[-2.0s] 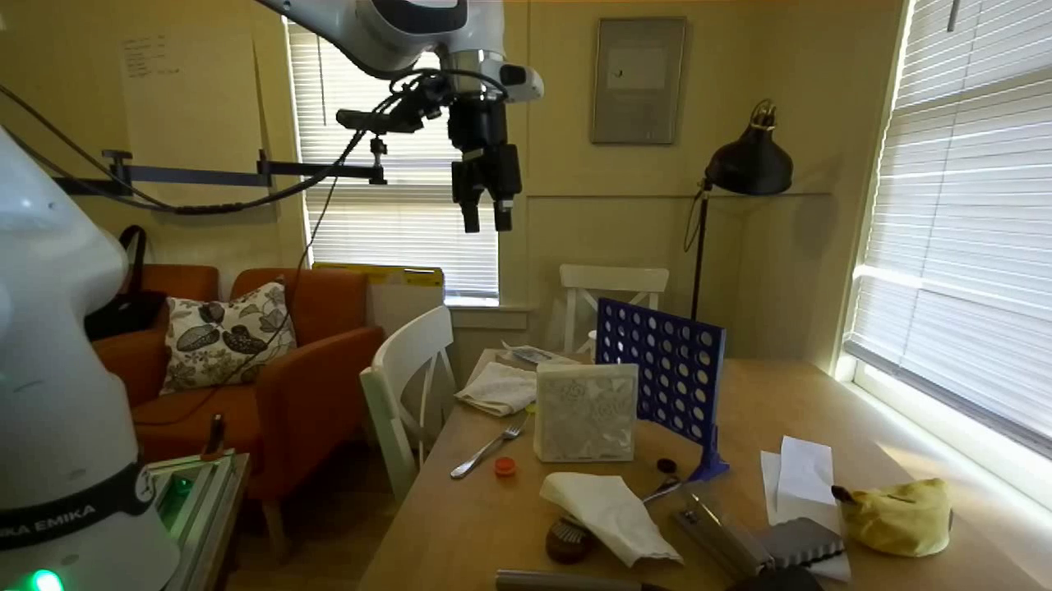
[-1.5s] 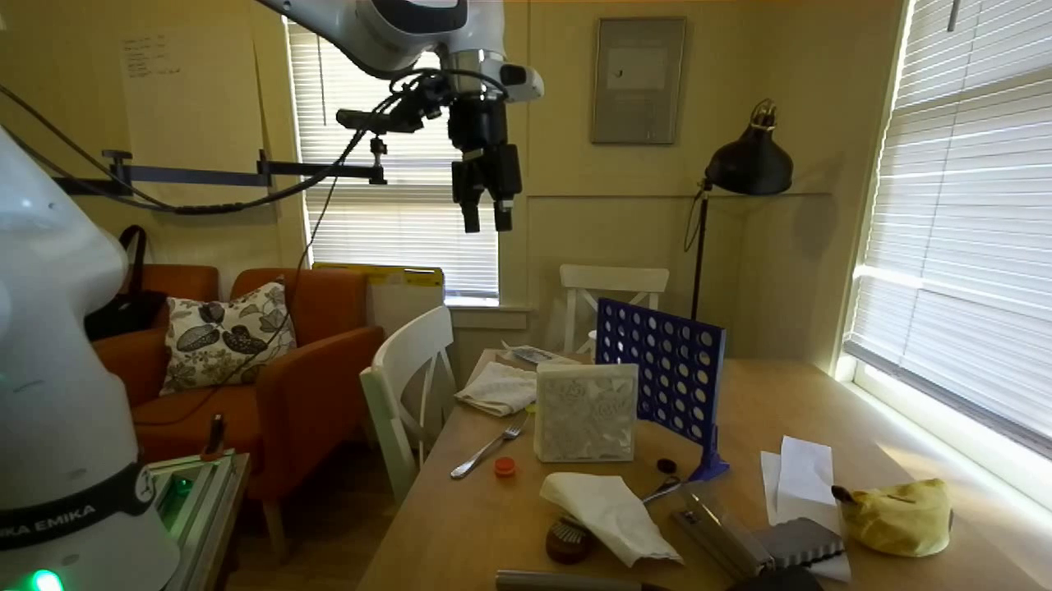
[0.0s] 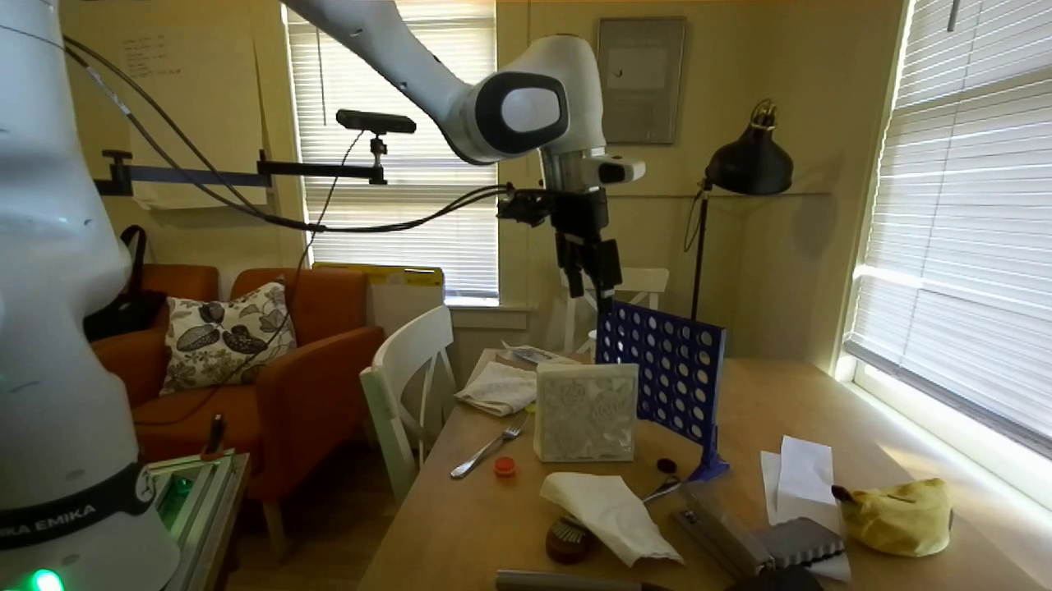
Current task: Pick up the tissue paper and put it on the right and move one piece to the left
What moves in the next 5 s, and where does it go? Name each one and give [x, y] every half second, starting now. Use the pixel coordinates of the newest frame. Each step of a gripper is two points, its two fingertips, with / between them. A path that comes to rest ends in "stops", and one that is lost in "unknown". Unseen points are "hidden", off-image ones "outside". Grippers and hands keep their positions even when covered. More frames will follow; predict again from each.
gripper: [606, 312]/[579, 297] [613, 319]/[587, 304] [619, 346]/[597, 327] [630, 361]/[612, 343] [636, 372]/[622, 358] [635, 376]/[623, 363] [633, 375]/[624, 365] stops

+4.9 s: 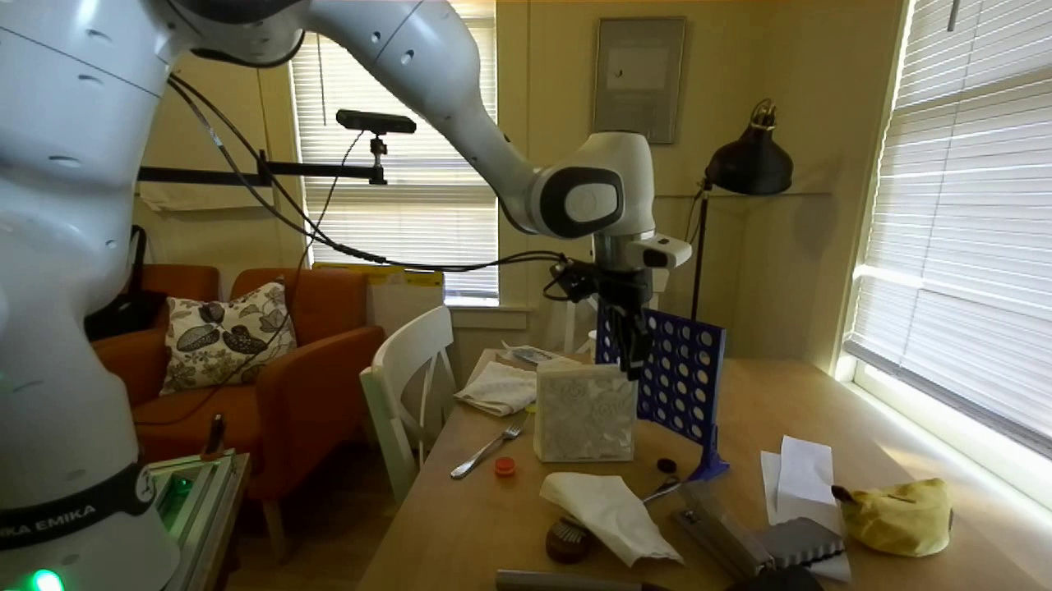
white paper napkin: [587, 410] [587, 410] [587, 410] [587, 410] [587, 410] [587, 410] [587, 410] [587, 410] [588, 409] [593, 398] [598, 380]
white paper napkin: [587, 409] [587, 409] [587, 409] [587, 409] [587, 409] [587, 409] [587, 409] [587, 409] [588, 408] [594, 397] [602, 380]
gripper: [635, 380]/[629, 371] [635, 379]/[629, 372] [634, 379]/[629, 372] [630, 377]/[626, 372] [628, 377]/[623, 370] [628, 381]/[620, 371] [627, 382]/[622, 375] [626, 377]/[626, 376] [626, 373]/[626, 373] [625, 352]/[625, 352] [611, 320]/[611, 320]

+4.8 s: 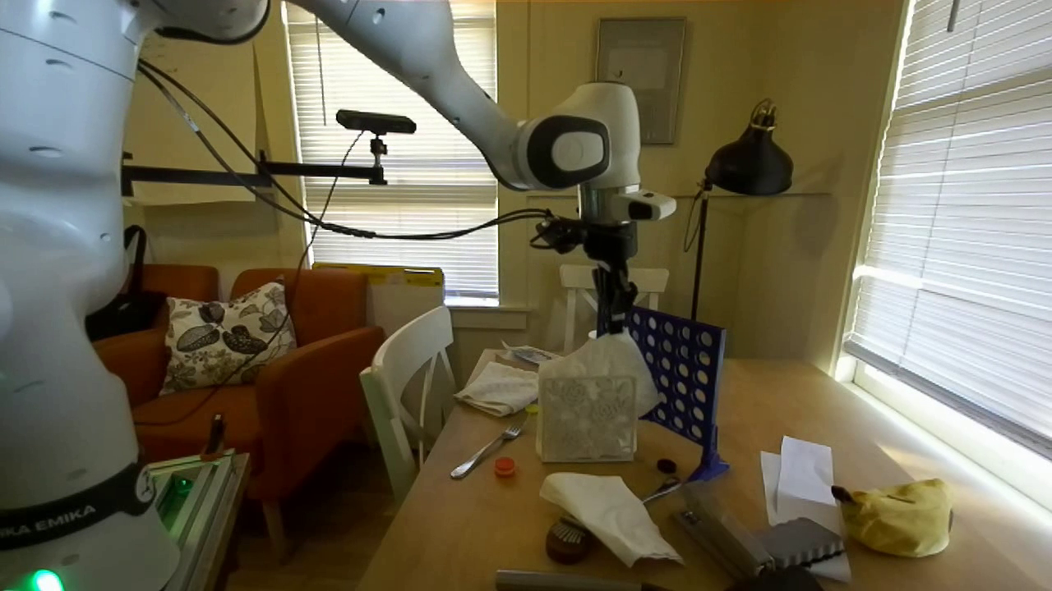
white paper napkin: [598, 387] [598, 370] [595, 348] [587, 340] [578, 333] [572, 376] [579, 435] [580, 466] [588, 492] [610, 536] [612, 540]
white paper napkin: [600, 387] [605, 368] [603, 345] [602, 336] [600, 326] [591, 359] [597, 404] [589, 417] [588, 433] stops
gripper: [617, 333]/[617, 333] [603, 304]/[602, 304] [588, 276]/[588, 276] [587, 257]/[587, 257] [590, 257]/[589, 256] [591, 299]/[591, 299] [603, 367]/[603, 367] [621, 415]/[621, 415] [630, 447]/[629, 446] [644, 490]/[639, 486] [662, 445]/[642, 434]

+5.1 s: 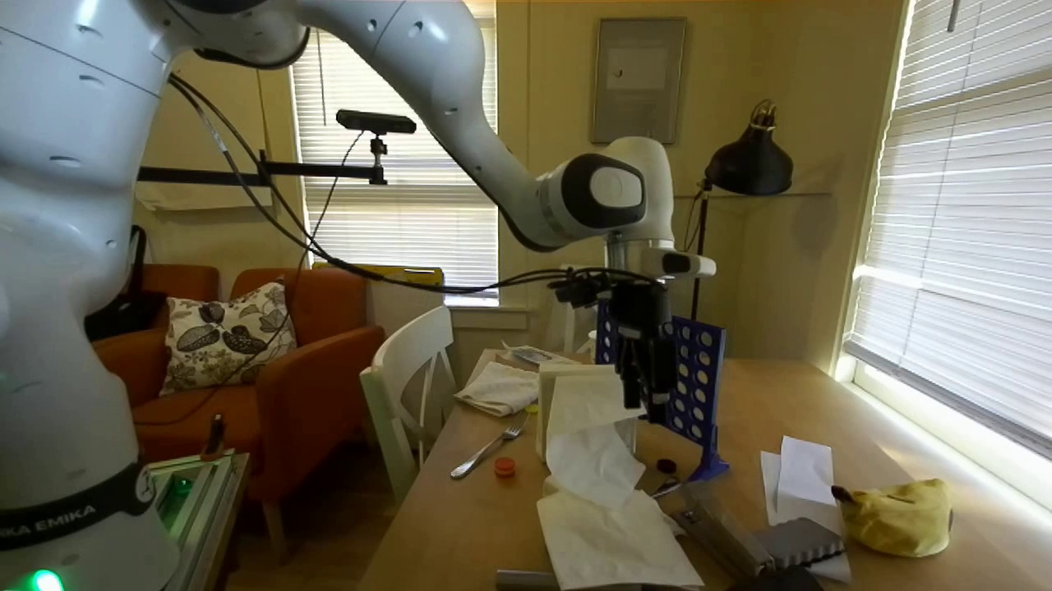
gripper: [658, 423]/[636, 410] [636, 390]/[613, 370] [621, 418]/[590, 381] [605, 433]/[580, 383] [605, 434]/[586, 384] [601, 431]/[592, 404] [598, 421]/[597, 421] [603, 433]/[596, 412] [609, 450]/[593, 401] [600, 450]/[588, 408] [590, 424]/[585, 406]

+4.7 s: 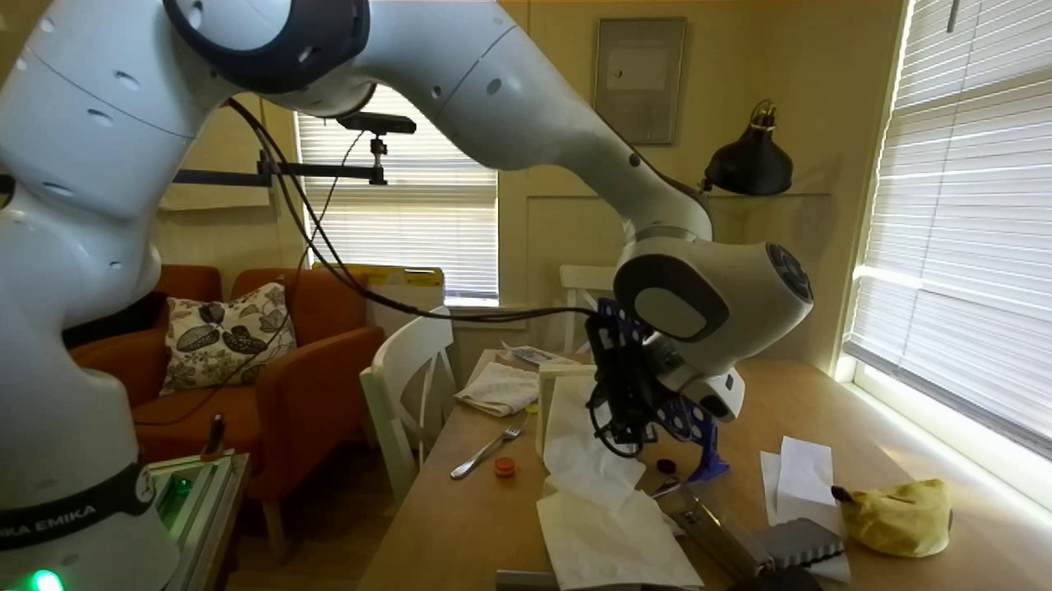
white paper napkin: [592, 437] [592, 437] [592, 437] [592, 437] [593, 437] [595, 434] [595, 422] [581, 377] [567, 332] [563, 309] [572, 329]
gripper: [598, 439]/[590, 411] [585, 423]/[581, 403] [589, 436]/[586, 405] [589, 439]/[586, 411] [590, 440]/[585, 408] [589, 417]/[589, 415] [591, 399]/[591, 399] [593, 305]/[593, 304] [558, 246]/[558, 246] [576, 232]/[576, 232] [572, 272]/[571, 272]

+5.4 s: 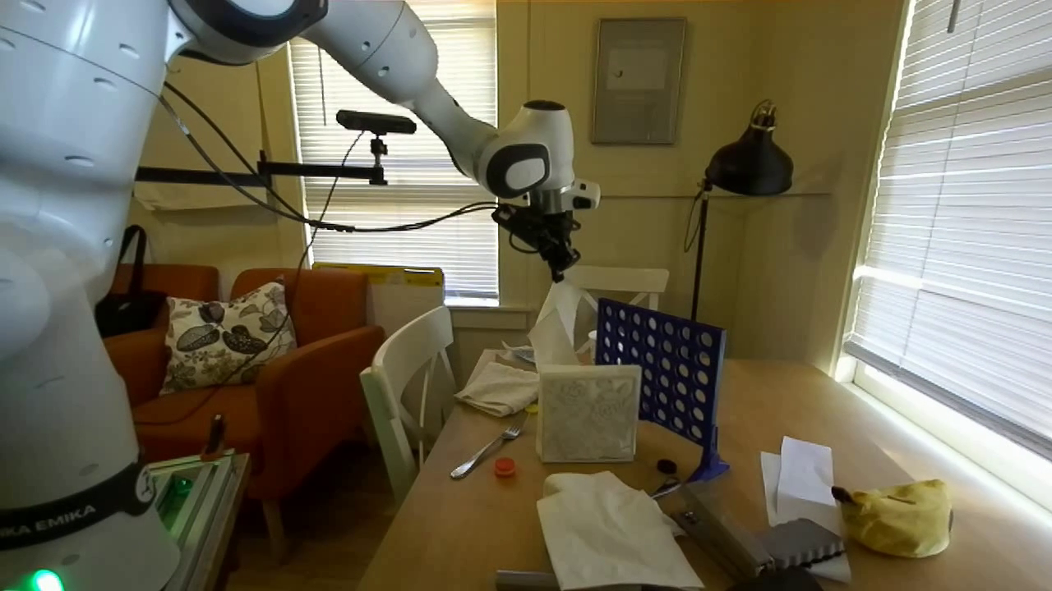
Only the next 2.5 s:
white paper napkin: [556, 341] [553, 358] [551, 374] [549, 387] [549, 396] [549, 396]
gripper: [559, 280]/[559, 280] [561, 296]/[561, 296] [546, 326]/[545, 326] [543, 335]/[530, 327] [521, 300]/[493, 287] [493, 280]/[472, 265]

